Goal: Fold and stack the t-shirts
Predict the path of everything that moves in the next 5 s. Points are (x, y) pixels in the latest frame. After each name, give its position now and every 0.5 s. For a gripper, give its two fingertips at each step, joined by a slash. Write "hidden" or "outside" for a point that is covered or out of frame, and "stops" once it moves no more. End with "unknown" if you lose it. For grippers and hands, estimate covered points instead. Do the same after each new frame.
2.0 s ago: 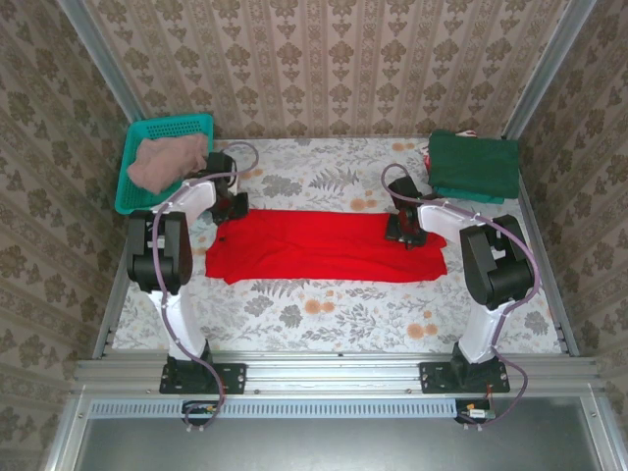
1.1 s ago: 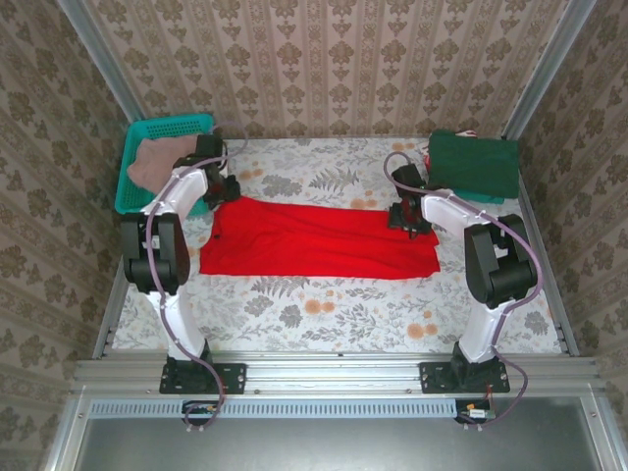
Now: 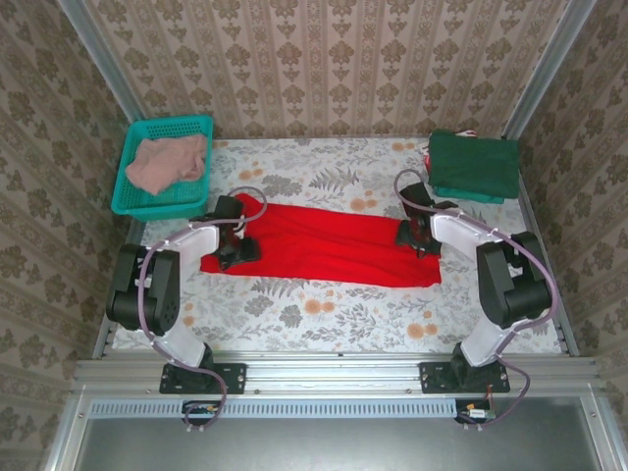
red t-shirt: (320, 244) (321, 244) (321, 244) (321, 244) (324, 239) (325, 238) (325, 240) (333, 244) (336, 246) stops
robot's left gripper: (240, 260)/(255, 257) (241, 258)/(256, 255) (241, 258)/(254, 255) (240, 258)/(252, 255) (241, 257)/(252, 255) (244, 256)/(254, 254) (248, 228)/(267, 224) (280, 199)/(295, 196) (293, 207)/(303, 207) (274, 216)/(285, 216) (295, 199)/(307, 198)
robot's right gripper: (405, 241)/(428, 246) (408, 231)/(414, 232) (416, 218)/(423, 219) (412, 223)/(413, 223) (423, 204)/(423, 204) (420, 207)/(433, 208) (401, 238)/(414, 240) (386, 272)/(403, 274) (388, 267)/(407, 270) (390, 271)/(410, 274) (390, 272)/(409, 275)

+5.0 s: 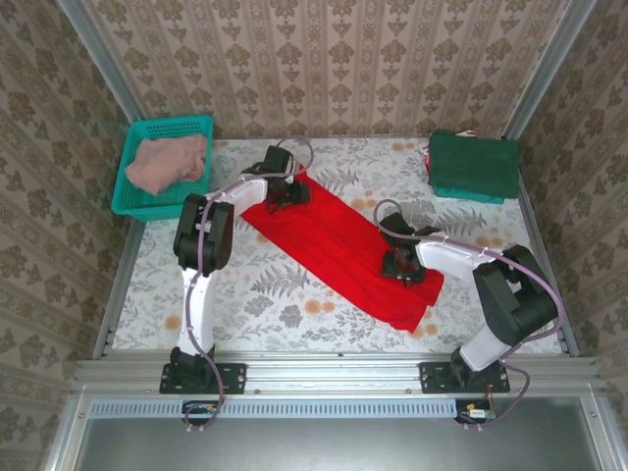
red t-shirt: (338, 247) (338, 245) (338, 245) (338, 245) (338, 245) (337, 244) (337, 244) (337, 244) (336, 244) (336, 241) (343, 233)
robot's left gripper: (295, 200)/(306, 198) (278, 226)/(288, 225) (291, 193)/(308, 192) (292, 203)/(293, 203) (285, 238)/(292, 237) (267, 210)/(288, 207) (266, 203)/(283, 201) (255, 221)/(263, 220) (244, 219)/(261, 216) (272, 208)/(288, 202) (315, 173)/(333, 168)
robot's right gripper: (390, 272)/(409, 275) (390, 270)/(411, 273) (390, 269)/(410, 272) (389, 269)/(410, 272) (389, 269)/(410, 271) (388, 268)/(409, 270) (388, 268)/(408, 270) (388, 268)/(409, 269) (388, 268)/(409, 269) (381, 257)/(402, 259) (347, 291)/(370, 290)

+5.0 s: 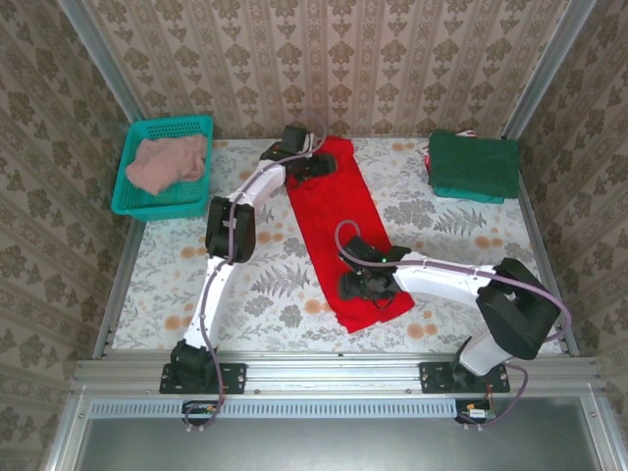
red t-shirt: (343, 233) (343, 233) (332, 237) (323, 243) (323, 243) (323, 243) (323, 243) (323, 243) (323, 234) (322, 212) (323, 203)
robot's left gripper: (314, 173)/(332, 168) (287, 188)/(316, 184) (320, 204)/(340, 201) (274, 215)/(300, 208) (268, 314)/(289, 312) (273, 323)/(293, 320) (278, 321)/(290, 319) (283, 322)/(299, 320) (299, 315)/(299, 315) (298, 243)/(298, 243) (294, 215)/(294, 215)
robot's right gripper: (347, 291)/(370, 290) (378, 278)/(397, 279) (345, 303)/(365, 303) (347, 295)/(371, 296) (357, 322)/(378, 323) (355, 322)/(375, 323) (355, 320)/(371, 320) (346, 316)/(362, 317) (351, 309)/(352, 309) (344, 245)/(345, 245) (346, 213)/(346, 213)

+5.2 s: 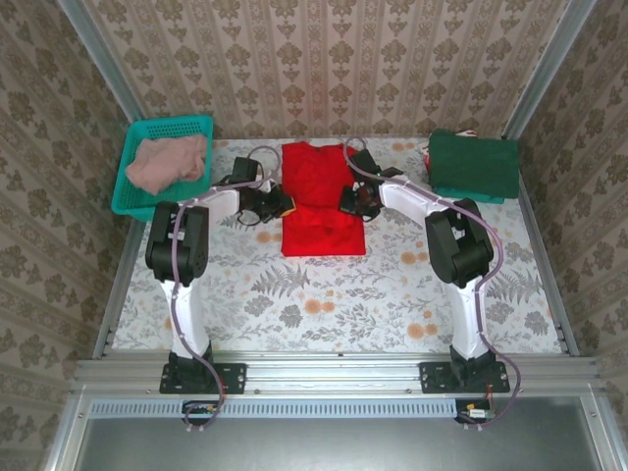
red t-shirt: (323, 200) (323, 200) (323, 200) (323, 200) (320, 200) (315, 199) (308, 198) stops
robot's left gripper: (294, 208)/(294, 208) (275, 207)/(285, 200) (288, 241)/(296, 239) (289, 247)/(298, 245) (285, 220)/(299, 218) (277, 207)/(285, 205) (270, 207)/(281, 205) (270, 206)/(282, 203) (266, 201)/(272, 199) (265, 205)/(270, 204) (252, 210)/(266, 206)
robot's right gripper: (347, 210)/(348, 211) (351, 201)/(361, 203) (330, 230)/(335, 230) (327, 195)/(333, 195) (339, 196)/(347, 195) (344, 199)/(352, 199) (339, 202)/(348, 202) (329, 193)/(337, 193) (336, 192)/(337, 192) (346, 186)/(347, 186) (347, 200)/(362, 201)

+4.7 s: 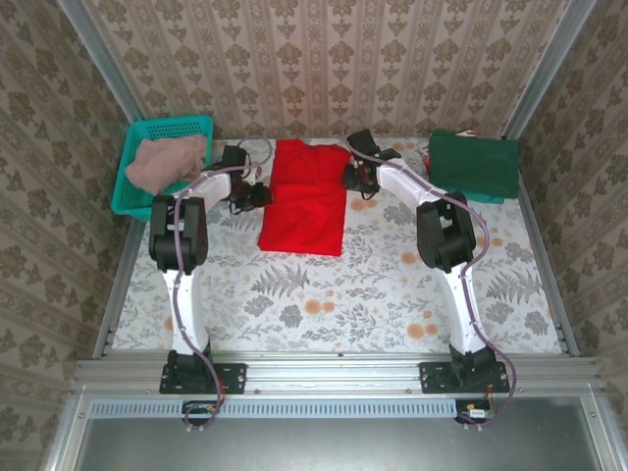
red t-shirt: (306, 198) (306, 198) (303, 206) (307, 229) (311, 240) stops
robot's left gripper: (262, 205)/(269, 203) (258, 229)/(274, 225) (269, 252)/(272, 251) (260, 286)/(273, 283) (264, 280)/(276, 278) (271, 283)/(272, 283) (263, 289)/(273, 288) (266, 285)/(266, 285) (254, 299)/(264, 298) (251, 291)/(269, 288) (252, 304)/(271, 300)
robot's right gripper: (347, 184)/(358, 186) (325, 227)/(340, 227) (329, 252)/(334, 252) (343, 283)/(344, 283) (349, 291)/(357, 290) (347, 280)/(359, 279) (346, 278)/(353, 277) (346, 278)/(347, 278) (348, 287)/(349, 287) (345, 295)/(360, 294) (343, 306)/(358, 305)

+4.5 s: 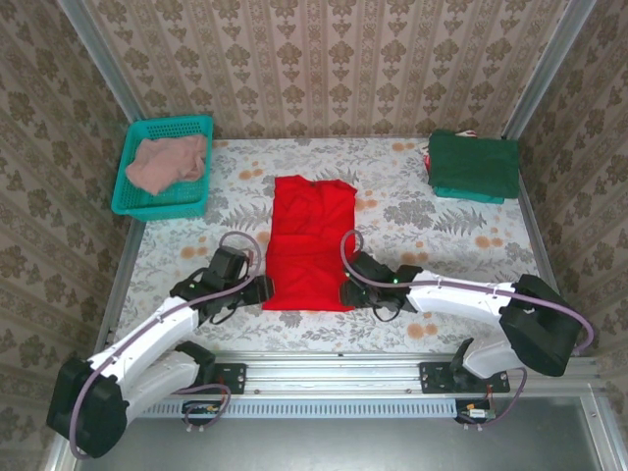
red t-shirt: (311, 245) (311, 245) (311, 245) (311, 245) (312, 236) (314, 218) (315, 208) (316, 206) stops
robot's left gripper: (250, 291)/(269, 288) (252, 304)/(271, 300) (259, 303)/(276, 298) (264, 312)/(276, 309) (277, 291)/(277, 291) (268, 227)/(268, 227) (276, 185)/(276, 185) (266, 174)/(274, 169) (289, 182)/(299, 180) (278, 210)/(286, 208) (271, 207)/(284, 205)
robot's right gripper: (345, 294)/(360, 293) (344, 306)/(358, 305) (336, 297)/(354, 297) (342, 302)/(348, 302) (342, 290)/(343, 290) (344, 222)/(344, 222) (346, 181)/(347, 181) (342, 175)/(350, 178) (342, 171)/(354, 174) (334, 179)/(348, 183) (342, 174)/(364, 180)

